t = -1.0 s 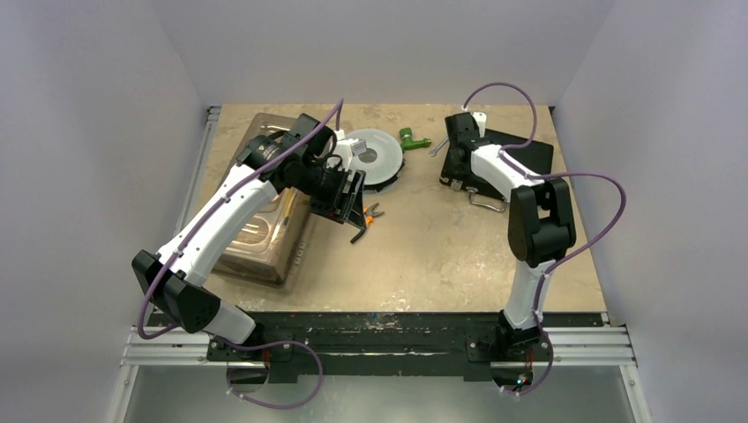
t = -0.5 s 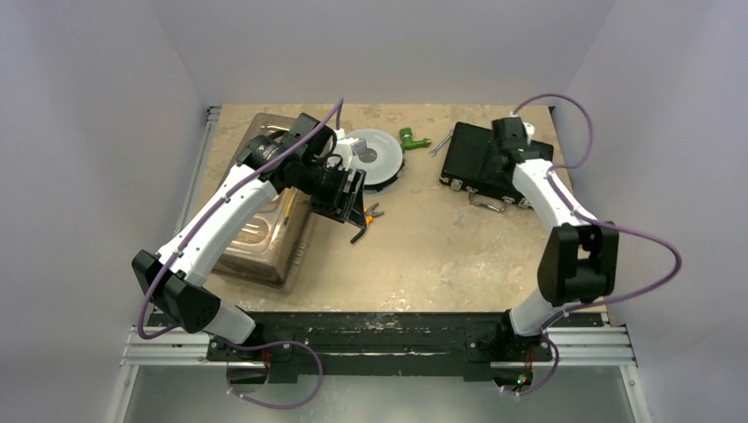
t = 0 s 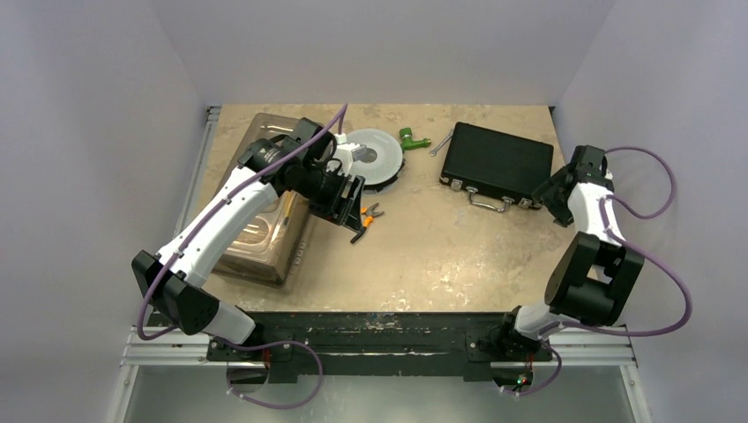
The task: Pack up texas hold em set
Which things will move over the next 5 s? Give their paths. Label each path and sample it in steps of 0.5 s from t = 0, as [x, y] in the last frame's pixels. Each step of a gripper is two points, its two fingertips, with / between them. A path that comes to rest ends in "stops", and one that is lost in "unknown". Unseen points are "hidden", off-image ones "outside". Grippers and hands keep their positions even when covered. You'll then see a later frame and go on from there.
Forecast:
robot's left gripper: [344, 224]/[361, 230] [344, 226]/[360, 233] [343, 226]/[360, 233] [341, 227]/[358, 234] [342, 230]/[359, 235] [339, 233]/[357, 238] [341, 235]/[358, 241] [337, 242]/[353, 249] [336, 241]/[352, 249] [334, 240]/[355, 249] [331, 237]/[353, 247]
robot's right gripper: [537, 202]/[552, 217] [535, 205]/[542, 213] [533, 205]/[538, 210] [530, 209]/[534, 213] [527, 211]/[538, 221] [528, 213]/[545, 229] [534, 209]/[553, 228] [524, 203]/[533, 214] [527, 197]/[531, 202] [524, 209]/[525, 211] [523, 217]/[525, 219]

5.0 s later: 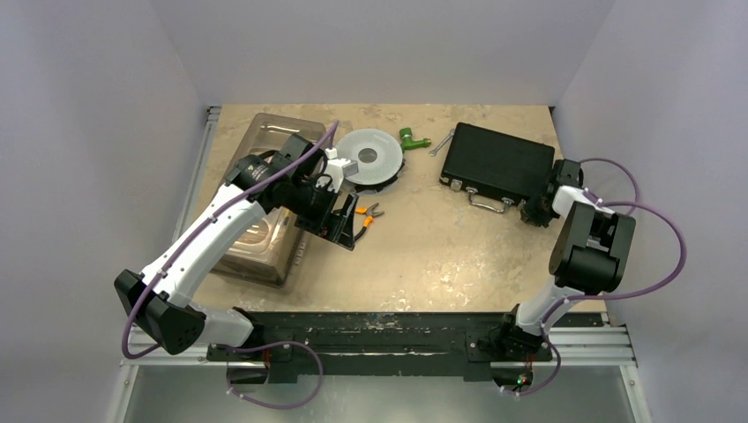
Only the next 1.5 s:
robot's left gripper: [330, 237]/[353, 247] [330, 238]/[353, 247] [326, 228]/[351, 239] [260, 157]/[299, 169]
robot's right gripper: [524, 218]/[525, 219] [534, 204]/[540, 209] [481, 176]/[500, 185] [503, 164]/[540, 177]

